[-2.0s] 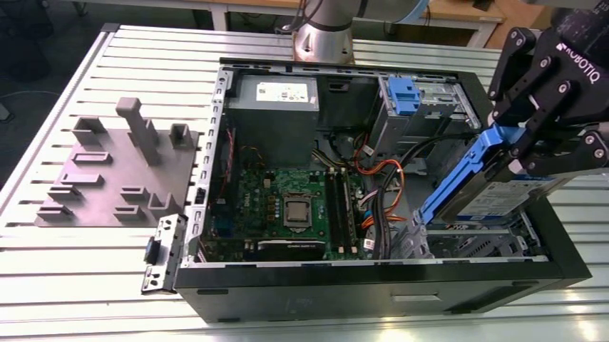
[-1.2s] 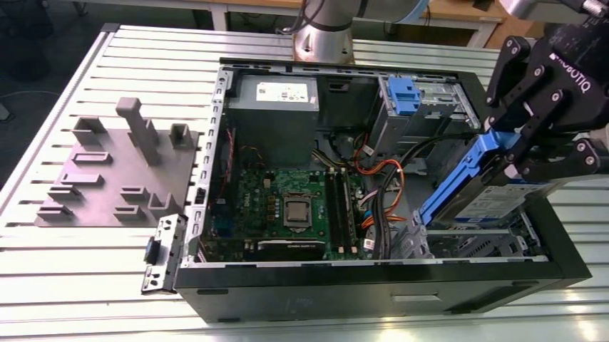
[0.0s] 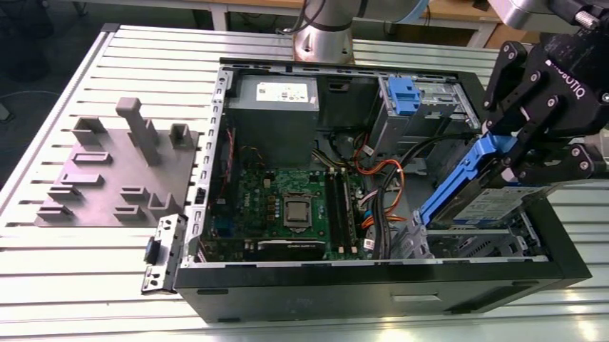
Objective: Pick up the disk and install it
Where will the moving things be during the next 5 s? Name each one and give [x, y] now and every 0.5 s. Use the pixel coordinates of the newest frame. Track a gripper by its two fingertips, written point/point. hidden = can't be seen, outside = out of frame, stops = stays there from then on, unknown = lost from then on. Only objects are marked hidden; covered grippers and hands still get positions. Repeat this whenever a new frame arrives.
hard disk in blue caddy: [481, 192] [459, 220] [446, 237] stops
gripper: [479, 159]/[489, 182] [477, 153]/[492, 188] [474, 157]/[489, 192] [470, 163]/[483, 196] [468, 176]/[475, 194] [466, 189]/[467, 191] [463, 194]/[463, 195] [459, 199]/[459, 199] [455, 204]/[455, 204] [451, 208]/[452, 209] [450, 209]/[450, 210]

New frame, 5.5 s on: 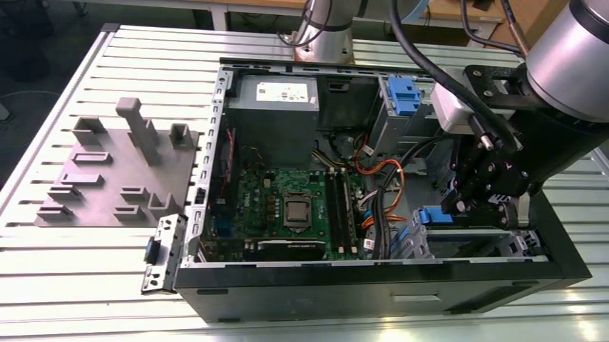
gripper: [450, 210]/[450, 210] [450, 210]/[450, 210] [450, 210]/[450, 210] [461, 210]/[461, 210] [476, 210]/[476, 210] [494, 210]/[494, 210] [509, 209]/[509, 210] [506, 199]/[506, 199] [501, 185]/[501, 185] [498, 176]/[498, 177] [498, 177]/[499, 177]

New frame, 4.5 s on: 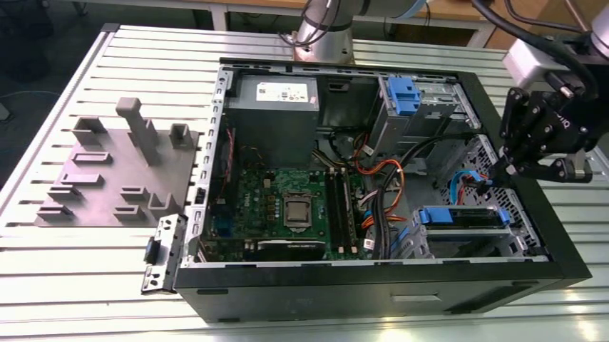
gripper: [498, 176]/[498, 177] [498, 177]/[499, 177] [495, 170]/[499, 179] [494, 170]/[501, 184] [493, 171]/[502, 188] [495, 180]/[500, 188] [497, 181]/[500, 185] [498, 179]/[501, 183] [495, 179]/[497, 183] [496, 185]/[499, 190] [497, 190]/[500, 194]

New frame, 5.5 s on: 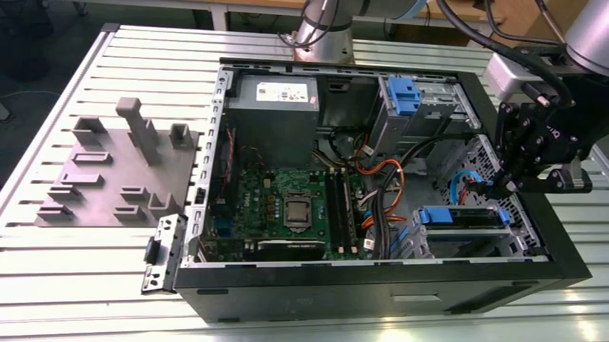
black SATA power connector: [496, 193] [496, 194] [495, 195] [495, 196] [495, 198] [494, 200] [493, 202] [491, 204] [487, 205] stops
gripper: [498, 190]/[500, 195] [498, 190]/[500, 195] [498, 190]/[500, 195] [498, 191]/[500, 196] [497, 195]/[499, 200] [495, 197]/[498, 201] [495, 201]/[498, 206] [493, 202]/[495, 207] [489, 203]/[491, 208] [486, 203]/[489, 208] [484, 204]/[487, 208]

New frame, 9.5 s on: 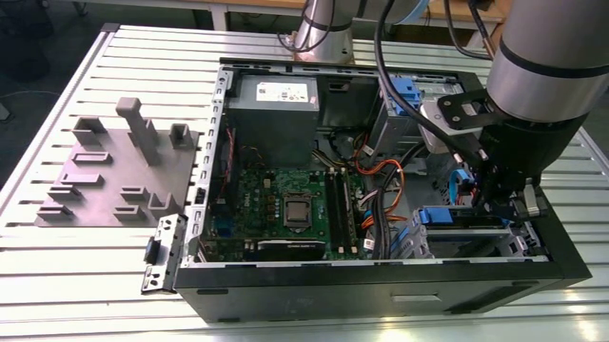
gripper: [481, 208]/[484, 213] [481, 208]/[484, 213] [480, 205]/[485, 215] [482, 203]/[487, 214] [486, 200]/[491, 210] [488, 204]/[488, 205] [489, 204]/[489, 205] [489, 204]/[489, 204] [489, 203]/[489, 204] [492, 201]/[492, 201] [498, 196]/[498, 196]

